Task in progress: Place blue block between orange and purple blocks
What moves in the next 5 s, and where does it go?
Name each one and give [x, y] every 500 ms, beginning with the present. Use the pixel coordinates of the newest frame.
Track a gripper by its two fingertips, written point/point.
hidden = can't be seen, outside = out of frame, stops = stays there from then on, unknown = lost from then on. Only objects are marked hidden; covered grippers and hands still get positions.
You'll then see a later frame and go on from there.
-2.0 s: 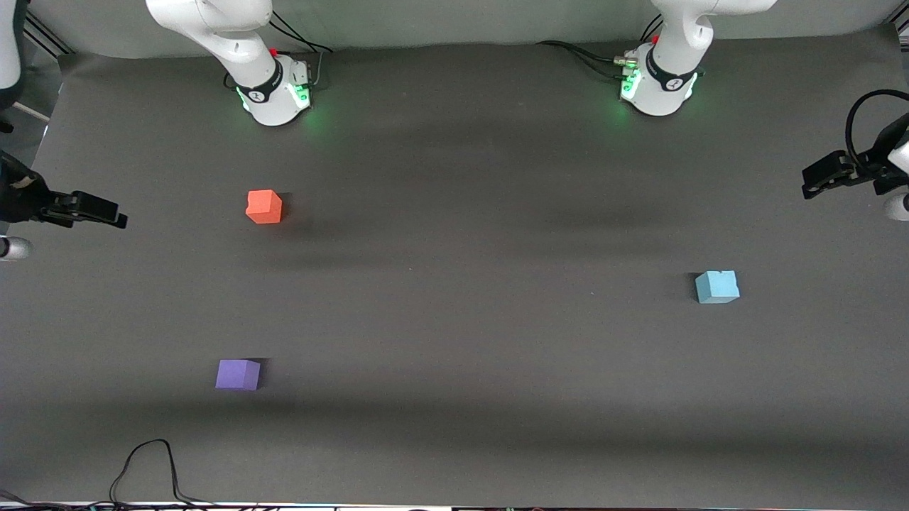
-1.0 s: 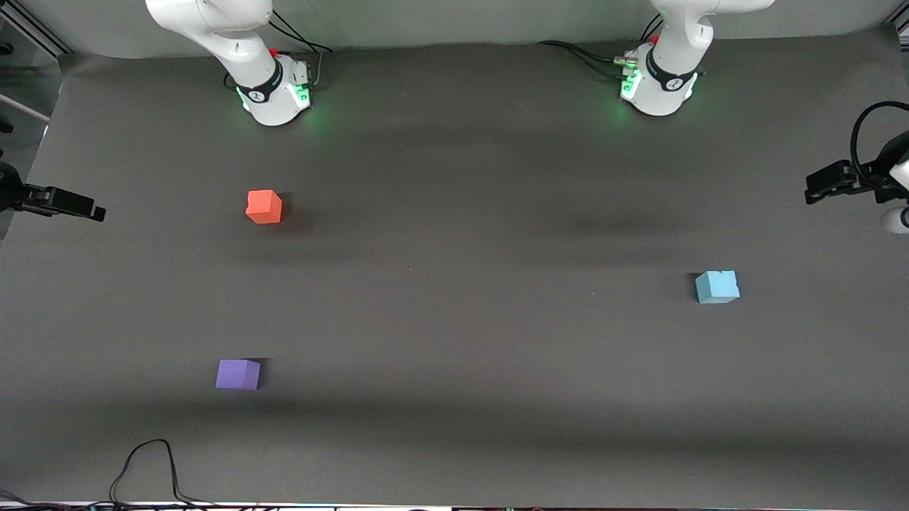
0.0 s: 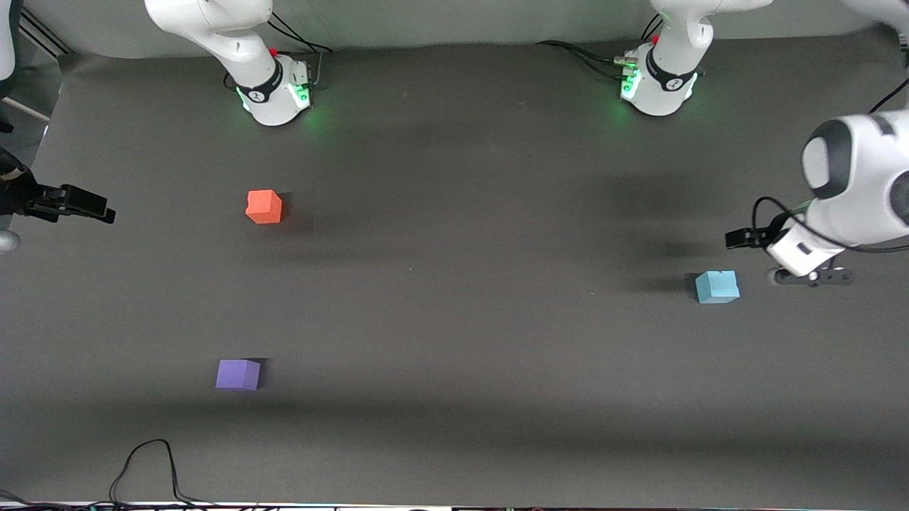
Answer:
light blue block: [717, 287] [717, 287] [717, 287] [731, 277] [800, 214] [756, 199] [551, 220] hidden hidden [433, 241] hidden
robot's left gripper: [734, 243]/[779, 242] [707, 276]/[746, 276] [706, 283]/[744, 283] [722, 274]/[747, 274] [790, 206]/[823, 205] [768, 188]/[803, 186] [539, 216]/[568, 208] [436, 243]/[461, 235] [425, 237]/[448, 231] [419, 242]/[446, 235] [446, 259]/[485, 245]
robot's right gripper: [60, 217]/[111, 218] [54, 219]/[106, 220] [56, 220]/[108, 220] [54, 223]/[107, 222] [54, 223]/[107, 222] [54, 222]/[108, 221] [62, 222]/[115, 220] [68, 224]/[121, 221] [71, 225]/[124, 222] [83, 231]/[134, 228] [111, 236]/[163, 229]

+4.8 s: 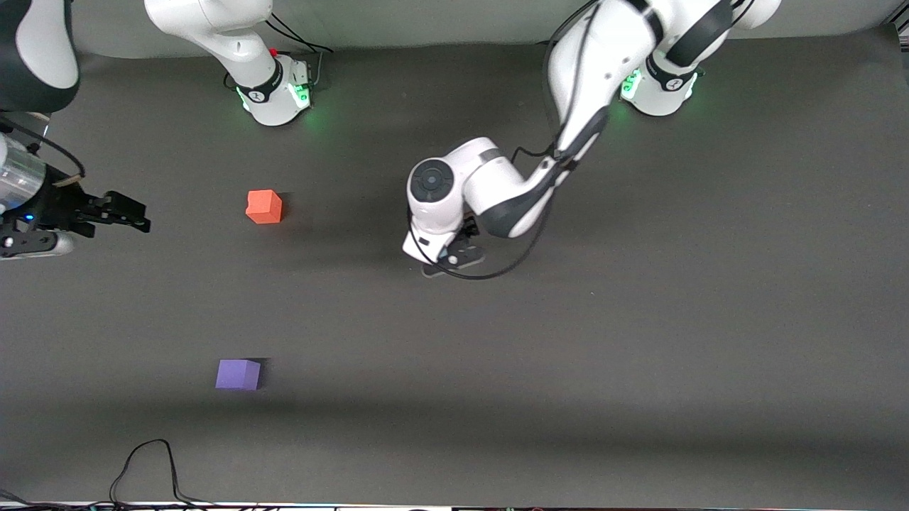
light blue block: hidden [433, 241] [433, 241] hidden hidden hidden hidden [438, 240] [388, 265] [338, 279] [297, 282]
robot's left gripper: [426, 251]/[462, 239] [568, 262]/[617, 248] [726, 231]/[781, 222] [762, 218]/[821, 211] [769, 205]/[831, 199] [764, 205]/[826, 199] [767, 205]/[829, 200] [770, 199]/[831, 193] [770, 197]/[832, 192] [752, 196]/[814, 193] [770, 192]/[833, 188]
robot's right gripper: [94, 232]/[145, 228] [190, 253]/[237, 241] [310, 262]/[351, 242] [388, 251]/[424, 231] [425, 249]/[458, 233] [422, 254]/[455, 238] [420, 250]/[453, 234] [428, 241]/[449, 233] [391, 258]/[415, 257] [272, 289]/[298, 292] [233, 295]/[257, 296]

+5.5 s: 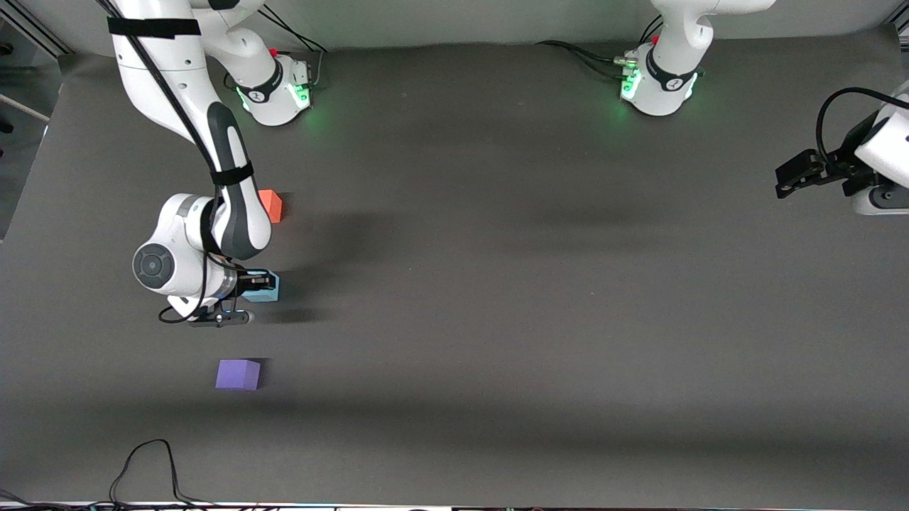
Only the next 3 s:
robot's right gripper: [248, 287]/[270, 286] [243, 287]/[272, 285] [222, 289]/[259, 286] [165, 268]/[205, 264] [119, 243]/[163, 244] [85, 223]/[131, 224] [68, 204]/[112, 206]

